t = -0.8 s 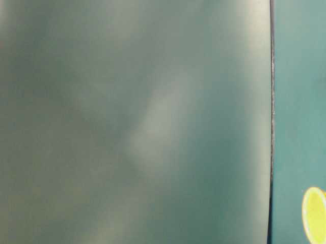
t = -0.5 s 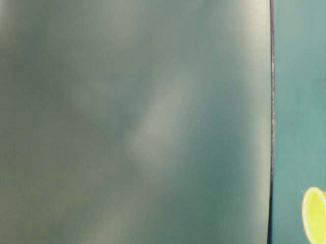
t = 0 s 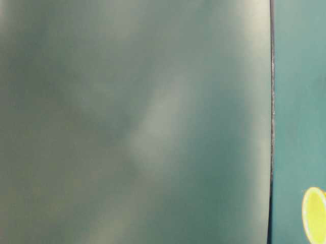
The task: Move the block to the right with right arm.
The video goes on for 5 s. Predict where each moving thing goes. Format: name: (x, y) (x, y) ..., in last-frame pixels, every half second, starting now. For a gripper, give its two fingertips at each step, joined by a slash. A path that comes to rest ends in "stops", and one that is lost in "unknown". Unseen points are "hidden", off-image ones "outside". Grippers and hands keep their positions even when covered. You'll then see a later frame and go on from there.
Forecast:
black robot gripper: outside (160, 27)/(153, 23) (233, 41)/(222, 42) (307, 44)/(302, 50) (325, 35)/(325, 44) (325, 25)/(325, 37) (302, 16)/(298, 27) (263, 6)/(252, 15) outside outside outside

